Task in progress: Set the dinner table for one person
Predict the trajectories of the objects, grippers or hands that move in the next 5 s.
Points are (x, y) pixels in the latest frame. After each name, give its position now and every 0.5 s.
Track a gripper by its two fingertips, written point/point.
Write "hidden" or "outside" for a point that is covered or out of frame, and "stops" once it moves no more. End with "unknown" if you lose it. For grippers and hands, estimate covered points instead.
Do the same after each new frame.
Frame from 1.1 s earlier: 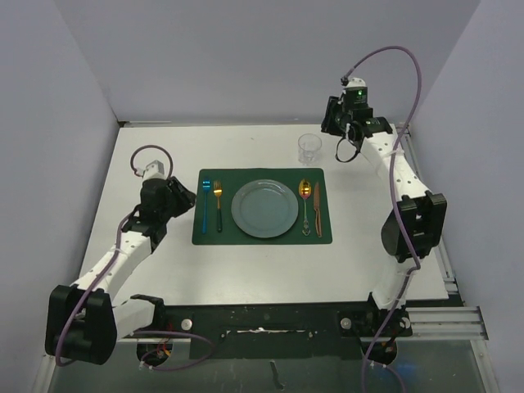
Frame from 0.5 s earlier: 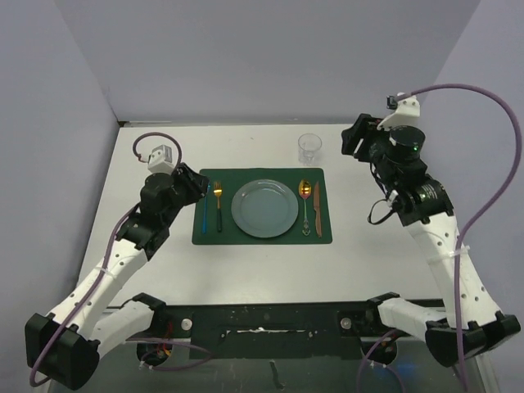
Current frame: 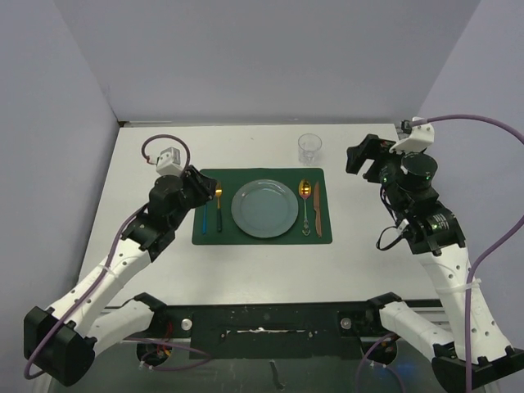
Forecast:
robot's left gripper: (207, 183)/(215, 180) (211, 185)/(219, 182) (214, 187)/(223, 184) (226, 188)/(234, 186) (232, 188)/(239, 186) (235, 192)/(243, 189) (239, 189)/(246, 188) (249, 162)/(257, 161) (225, 174)/(235, 171) (213, 184)/(222, 181) (219, 188)/(227, 187)
robot's right gripper: (350, 148)/(381, 153) (355, 148)/(390, 154) (353, 153)/(387, 159) (352, 162)/(384, 168) (349, 164)/(381, 169) (348, 164)/(380, 169) (343, 165)/(371, 171) (307, 155)/(334, 159) (313, 161)/(345, 169) (326, 165)/(358, 175) (333, 172)/(365, 184)

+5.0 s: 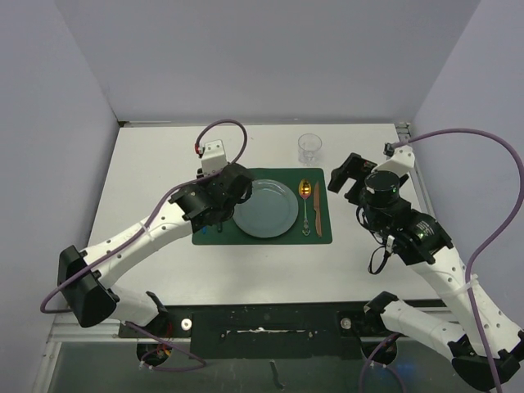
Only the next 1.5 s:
robot's left gripper: (218, 188)/(227, 186) (226, 193)/(232, 192) (234, 191)/(239, 190) (238, 191)/(243, 190)

